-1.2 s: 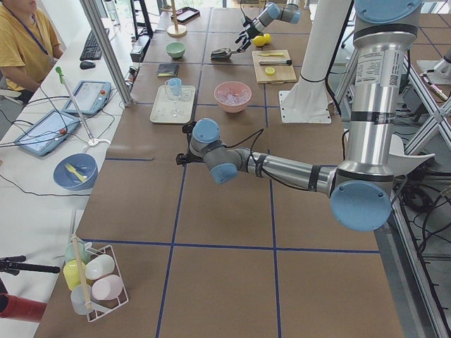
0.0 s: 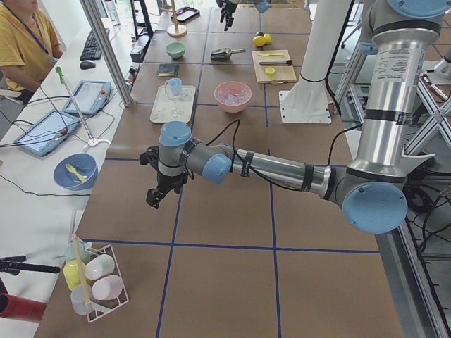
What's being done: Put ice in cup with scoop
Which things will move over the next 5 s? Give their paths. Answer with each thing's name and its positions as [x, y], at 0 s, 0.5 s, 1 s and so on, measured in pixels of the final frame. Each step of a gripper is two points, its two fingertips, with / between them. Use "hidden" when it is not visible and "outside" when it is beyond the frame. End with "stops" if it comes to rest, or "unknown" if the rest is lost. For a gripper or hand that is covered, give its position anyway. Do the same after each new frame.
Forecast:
robot's left gripper: [157, 207]/[177, 194] [173, 232]/[189, 213] [185, 247]/[197, 223] [189, 245]/[197, 220] [189, 238]/[195, 212] [193, 235]/[197, 209] [194, 238]/[198, 212] [196, 240]/[199, 214] [197, 239]/[200, 213] stops
robot's right gripper: [228, 30]/[224, 22] [229, 19]/[225, 13] [234, 16]/[230, 12] [235, 15]/[231, 11] [230, 12]/[227, 7] [230, 11]/[228, 6] [230, 11]/[229, 5] [233, 13]/[231, 7] stops

